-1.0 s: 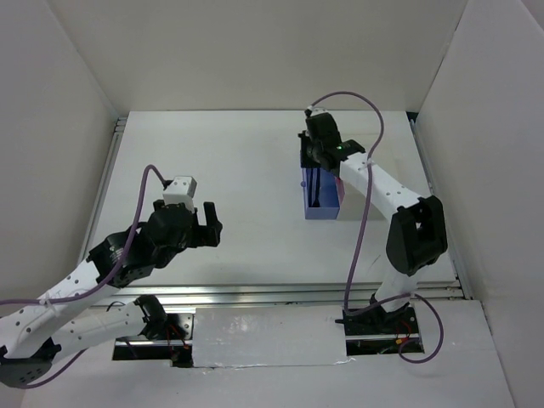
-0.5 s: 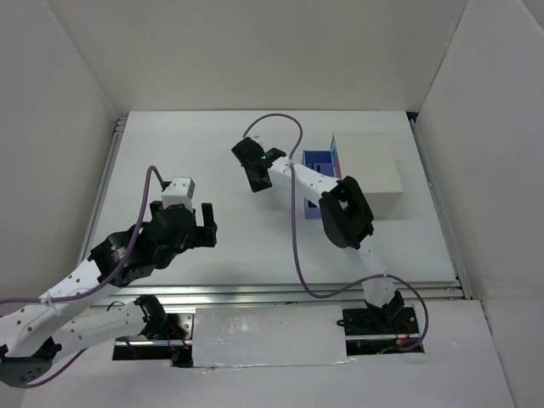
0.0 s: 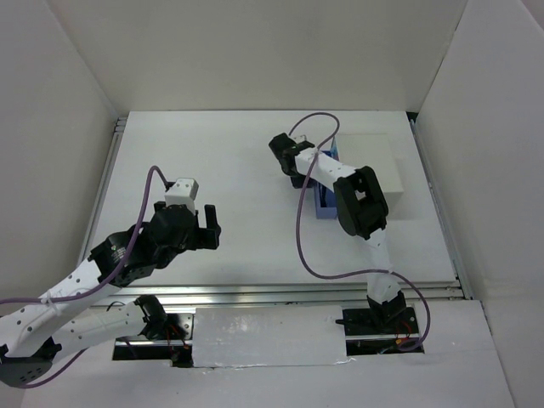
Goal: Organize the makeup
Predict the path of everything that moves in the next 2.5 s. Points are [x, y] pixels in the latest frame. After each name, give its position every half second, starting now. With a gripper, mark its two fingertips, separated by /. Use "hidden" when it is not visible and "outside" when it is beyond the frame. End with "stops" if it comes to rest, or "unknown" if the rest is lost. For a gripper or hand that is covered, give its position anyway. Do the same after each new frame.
blue organizer drawer: [330, 186] [340, 186] stops
robot's left gripper: [188, 225]/[220, 227] [190, 225]/[222, 228] [190, 225]/[222, 229] [190, 225]/[222, 229] [187, 215]/[221, 213] [121, 179]/[155, 160]
robot's right gripper: [312, 185]/[312, 185] [331, 175]/[331, 175] [333, 176]/[333, 176] [333, 177]/[333, 177] [283, 169]/[314, 161] [367, 173]/[403, 176]

